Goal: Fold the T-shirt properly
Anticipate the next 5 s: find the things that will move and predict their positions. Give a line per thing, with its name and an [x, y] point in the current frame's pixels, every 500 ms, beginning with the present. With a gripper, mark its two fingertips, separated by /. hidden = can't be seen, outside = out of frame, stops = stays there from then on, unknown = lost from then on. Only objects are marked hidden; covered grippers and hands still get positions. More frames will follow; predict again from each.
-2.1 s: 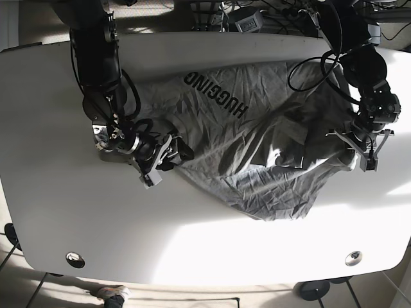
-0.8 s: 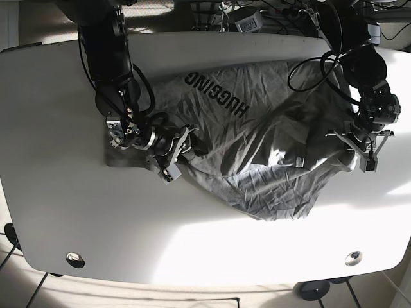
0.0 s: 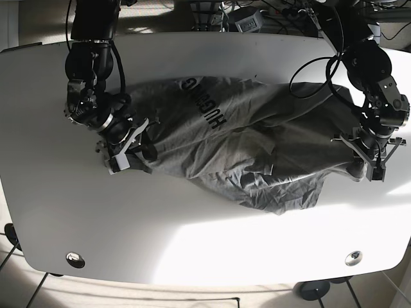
grey T-shirt: [243, 136] [221, 193] [198, 250] [196, 237] [200, 157] [200, 135] [201, 129] [203, 125] stops
robot's left gripper: [361, 163]/[360, 163] [335, 172]/[334, 172] [326, 284]/[325, 283] [360, 236]/[359, 236] [347, 120]/[346, 120] [348, 119]/[335, 114] [346, 152]/[333, 147] [343, 170]/[330, 167] [354, 187]/[336, 190] [332, 178]/[311, 186] [294, 179]/[292, 179]
robot's right gripper: [156, 159]/[154, 160] [83, 171]/[81, 171] [66, 282]/[65, 282] [58, 245]/[56, 245] [78, 110]/[76, 110] [83, 98]/[53, 98] [72, 154]/[43, 150] [94, 152]/[67, 149] [93, 149]/[91, 149] [94, 150]/[93, 150] [98, 150]/[97, 150]

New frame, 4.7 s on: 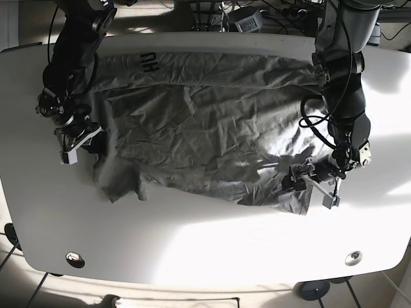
grey T-shirt: [205, 125] [205, 124] [206, 122] [211, 119] [216, 132] [222, 234] [221, 244] [214, 163] [213, 129] [213, 125] [216, 125]
robot's left gripper: [314, 181]/[292, 186] [298, 177]/[298, 177] [304, 176]/[303, 176] [301, 174]/[300, 174] [319, 179]/[318, 179] [354, 291]/[354, 291] [366, 275]/[366, 275] [345, 121]/[344, 121] [354, 93]/[344, 90] [369, 143]/[351, 138] [366, 167]/[348, 165]
robot's right gripper: [98, 150]/[97, 150] [108, 152]/[86, 150] [105, 144]/[80, 141] [104, 140]/[103, 140] [102, 170]/[100, 170] [85, 282]/[83, 283] [76, 279]/[74, 279] [91, 113]/[89, 113] [96, 72]/[80, 75] [94, 126]/[62, 129] [107, 160]/[79, 161]

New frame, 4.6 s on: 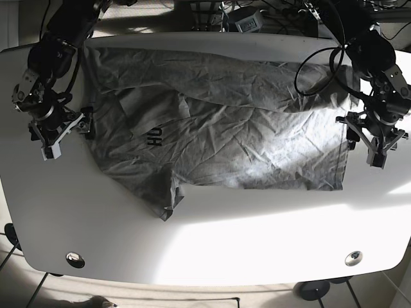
grey T-shirt: [213, 125] [216, 124] [220, 124] [222, 123] [220, 122] [218, 142] [216, 196] [213, 222] [202, 150] [200, 140] [200, 138]
robot's left gripper: [369, 154]/[351, 150] [364, 167]/[347, 164] [373, 174]/[348, 182] [352, 162]/[328, 167] [331, 161]/[331, 161] [342, 208]/[341, 208] outside [346, 199]/[345, 199] [341, 114]/[341, 113] [357, 121]/[336, 114] [345, 103]/[337, 102]
robot's right gripper: [92, 138]/[60, 140] [116, 160]/[88, 162] [121, 155]/[120, 155] [121, 155]/[120, 155] [121, 155]/[120, 155] [103, 183]/[101, 184] outside [83, 177]/[81, 177] [91, 89]/[88, 89] [80, 84]/[48, 87] [91, 77]/[73, 77]

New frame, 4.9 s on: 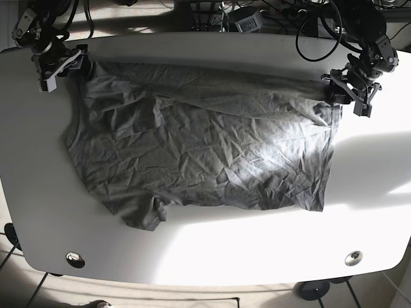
grey T-shirt: [200, 140] [199, 131] [199, 122] [198, 114] [198, 114] [202, 114] [203, 114] [207, 126] [197, 105] [192, 92] [194, 91]
robot's left gripper: [343, 105]/[332, 103] [344, 80]/[339, 78] [354, 86]/[339, 82] [356, 157]/[339, 155] [344, 178]/[326, 174] [354, 188]/[327, 194] [327, 180]/[308, 184] [331, 193]/[330, 193] [323, 136]/[322, 136] [336, 123]/[320, 118] [327, 121]/[310, 116]
robot's right gripper: [88, 74]/[68, 74] [82, 64]/[81, 64] [84, 70]/[52, 73] [95, 149]/[64, 154] [101, 178]/[74, 176] [110, 167]/[104, 167] [109, 168]/[106, 168] [94, 185]/[91, 185] [79, 127]/[76, 128] [81, 104]/[50, 106] [111, 138]/[82, 140]

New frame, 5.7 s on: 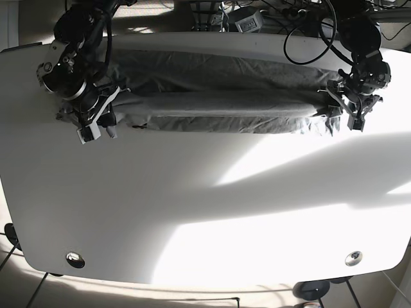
grey T-shirt: [199, 93] [200, 92] [200, 92] [206, 96] [213, 101] [219, 107] [220, 118] [221, 117] [211, 119] [187, 123] [183, 123]
robot's left gripper: [349, 113]/[333, 111] [350, 114]/[334, 111] [337, 119]/[320, 113] [341, 112]/[325, 107] [341, 112]/[326, 107] [355, 107]/[340, 105] [389, 105]/[370, 109] [358, 103]/[343, 107] [309, 121]/[305, 120] [234, 140]/[231, 138] [204, 146]/[190, 136]
robot's right gripper: [109, 124]/[107, 125] [81, 94]/[49, 93] [122, 100]/[102, 105] [108, 74]/[89, 79] [140, 95]/[122, 104] [142, 109]/[132, 112] [139, 118]/[128, 122] stops

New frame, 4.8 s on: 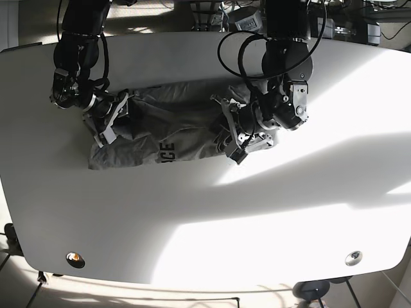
grey T-shirt: [183, 123] [183, 123] [182, 123] [181, 123] [180, 122] [183, 130] [216, 133] [218, 129] stops
robot's left gripper: [220, 139]/[213, 134] [190, 157]/[176, 142] [252, 122]/[250, 120] [259, 113]/[257, 112] [262, 114]/[260, 113] [243, 117]/[241, 116] [244, 119]/[242, 118] [260, 127]/[258, 127] [344, 122]/[342, 121] [328, 123]/[326, 122] [304, 124]/[302, 123]
robot's right gripper: [138, 118]/[127, 122] [137, 120]/[126, 124] [98, 149]/[70, 144] [111, 143]/[89, 135] [117, 133]/[113, 132] [129, 153]/[124, 155] [231, 144]/[226, 147] [252, 133]/[223, 153] [236, 129]/[206, 148] [251, 98]/[241, 105] [240, 125]/[229, 132]

